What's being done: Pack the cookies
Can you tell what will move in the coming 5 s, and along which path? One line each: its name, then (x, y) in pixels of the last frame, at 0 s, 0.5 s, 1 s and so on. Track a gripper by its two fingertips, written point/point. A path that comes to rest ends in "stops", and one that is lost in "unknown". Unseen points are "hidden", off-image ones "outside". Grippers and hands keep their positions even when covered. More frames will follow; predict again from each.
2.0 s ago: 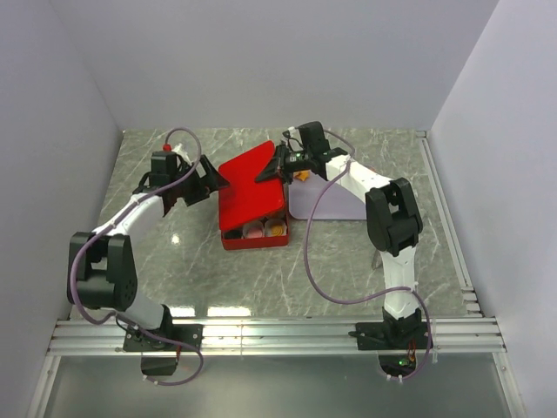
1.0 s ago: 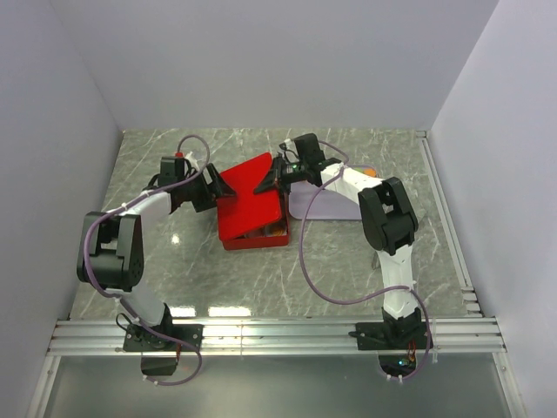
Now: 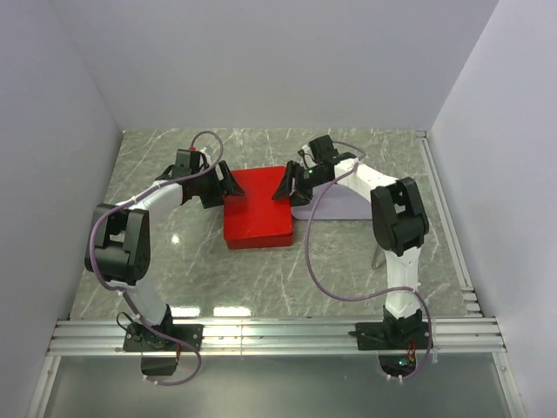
red tin lid: (258, 203) (260, 202) (263, 202) (269, 203) (275, 205) (276, 206) (275, 207) (274, 210) stops
red cookie tin: (258, 212) (261, 211) (265, 211) (272, 211) (277, 213) (277, 214) (276, 215) (275, 218) stops
lavender tray: (336, 192) (339, 192) (343, 190) (349, 189) stops
robot's left gripper: (226, 202)/(244, 193) (229, 202)/(247, 193) (235, 202)/(257, 192) (241, 210)/(266, 201) (243, 215)/(269, 208) (244, 211)/(270, 204) (244, 218)/(270, 210) (243, 223)/(269, 215) (233, 216)/(260, 208) (220, 198)/(247, 189) (215, 180)/(239, 168)
robot's right gripper: (273, 199)/(284, 206) (291, 197)/(303, 204) (292, 197)/(304, 205) (281, 197)/(293, 205) (300, 192)/(311, 200) (312, 204)/(322, 214) (304, 201)/(313, 210) (297, 198)/(306, 208) (296, 200)/(305, 209) (297, 200)/(306, 210) (323, 218)/(335, 227)

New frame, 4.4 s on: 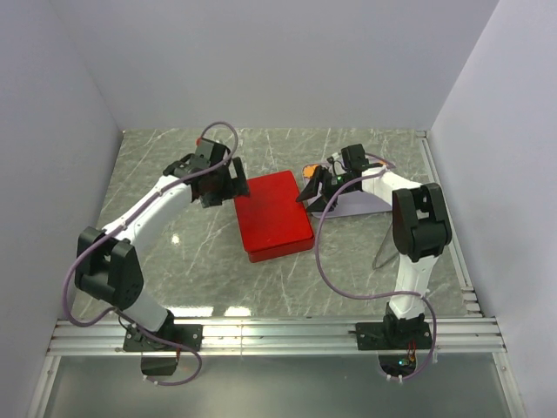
red tin lid: (274, 212) (274, 212) (273, 212) (272, 212) (271, 216) (271, 224) (272, 227) (272, 227) (272, 227) (275, 227) (279, 225)
red cookie tin: (275, 219) (274, 220) (274, 220) (273, 220) (272, 224) (272, 232) (272, 235) (272, 235) (272, 235) (275, 234) (279, 233)
robot's left gripper: (221, 203)/(249, 194) (214, 182)/(237, 170) (222, 182)/(244, 170) (236, 193)/(258, 181) (239, 200)/(261, 186) (240, 216)/(262, 198) (236, 217)/(260, 201) (224, 207)/(249, 194) (228, 240)/(253, 226) (239, 242)/(264, 229) (247, 238)/(273, 226)
robot's right gripper: (296, 201)/(305, 210) (321, 212)/(333, 221) (321, 233)/(333, 243) (310, 234)/(321, 245) (307, 226)/(317, 237) (304, 215)/(313, 227) (304, 215)/(313, 226) (305, 210)/(316, 220) (304, 210)/(315, 219) (305, 215)/(315, 225) (301, 221)/(311, 231)

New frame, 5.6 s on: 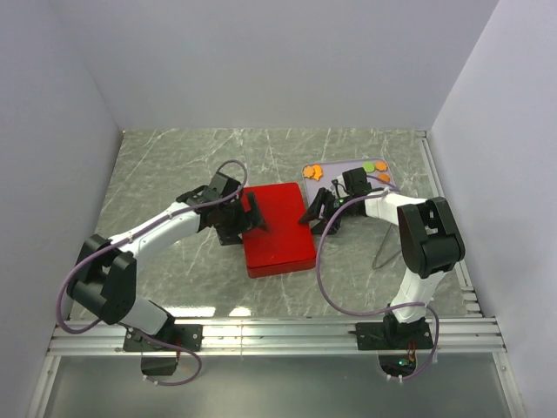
red tin lid: (278, 226) (276, 223) (275, 218) (273, 216) (275, 212) (283, 219) (281, 223) (279, 225) stops
robot's left gripper: (243, 241)/(268, 228) (250, 235)/(268, 223) (260, 222)/(262, 220) (255, 221)/(257, 219) (259, 214)/(260, 212) (266, 221)/(268, 219) (264, 228)/(265, 226) (261, 230)/(263, 228) (245, 238)/(258, 225) (233, 230)/(249, 217) (226, 228)/(241, 215)
robot's right gripper: (299, 222)/(308, 232) (299, 222)/(309, 232) (297, 217)/(307, 228) (301, 191)/(312, 202) (301, 192)/(312, 203) (301, 195)/(312, 207) (304, 209)/(315, 221) (304, 218)/(315, 229) stops

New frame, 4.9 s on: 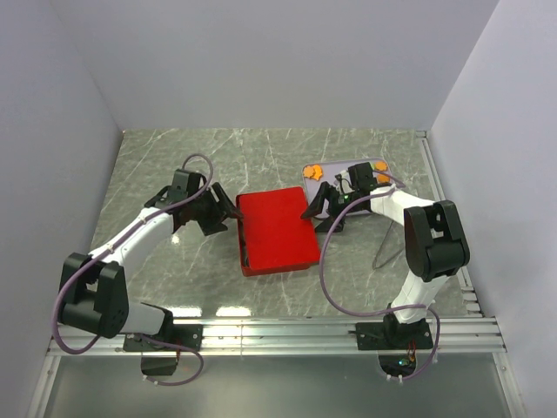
robot's left gripper: (227, 228)/(242, 215) (221, 226)/(236, 214) (205, 226)/(214, 219) (212, 230)/(212, 230) (224, 236)/(224, 236) (236, 239)/(236, 239) stops
robot's right gripper: (301, 217)/(314, 230) (317, 214)/(331, 228) (335, 240)/(352, 248) (330, 263)/(335, 264) (325, 261)/(329, 261) (318, 255)/(320, 255) (312, 254)/(314, 254) (310, 251)/(312, 251) (312, 239)/(313, 239) (325, 231)/(325, 231) (315, 274)/(315, 274)

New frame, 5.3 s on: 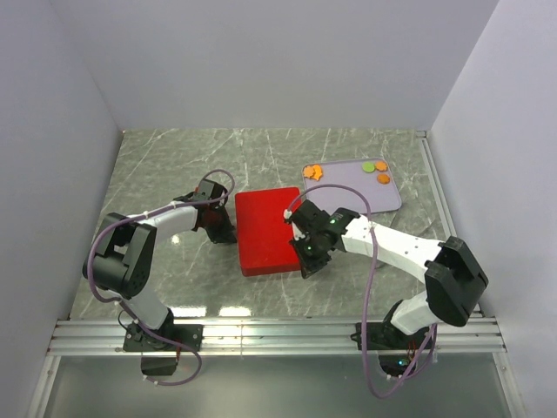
robot's left gripper: (235, 240)/(235, 240) (235, 240)/(235, 240) (233, 241)/(233, 241) (222, 223)/(222, 223) (220, 227)/(220, 227) (216, 232)/(216, 232) (216, 222)/(216, 222) (214, 207)/(225, 202) (200, 189)/(228, 181) (157, 201)/(187, 190) (146, 229)/(175, 218)
robot's right gripper: (304, 276)/(304, 276) (304, 263)/(304, 263) (307, 257)/(307, 257) (290, 252)/(290, 252) (247, 258)/(247, 258) (248, 258)/(248, 258) (246, 233)/(246, 233) (271, 188)/(279, 187) (296, 198)/(314, 193) (330, 202)/(356, 195) (345, 209)/(375, 208)

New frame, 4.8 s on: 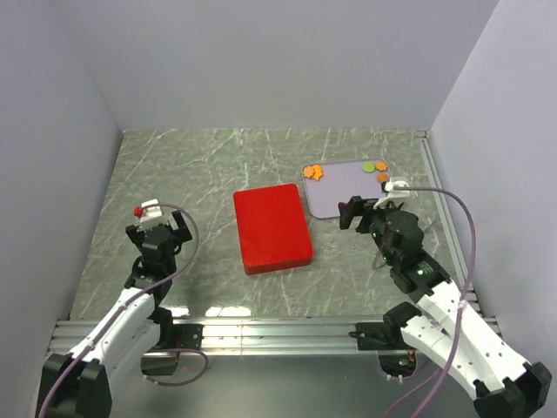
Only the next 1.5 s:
robot's left gripper: (148, 230)/(178, 220) (144, 224)/(173, 213) (154, 206)/(182, 199) (158, 202)/(186, 197)
robot's right gripper: (341, 202)/(370, 201) (345, 209)/(374, 210) (349, 206)/(378, 207) (351, 206)/(380, 208)

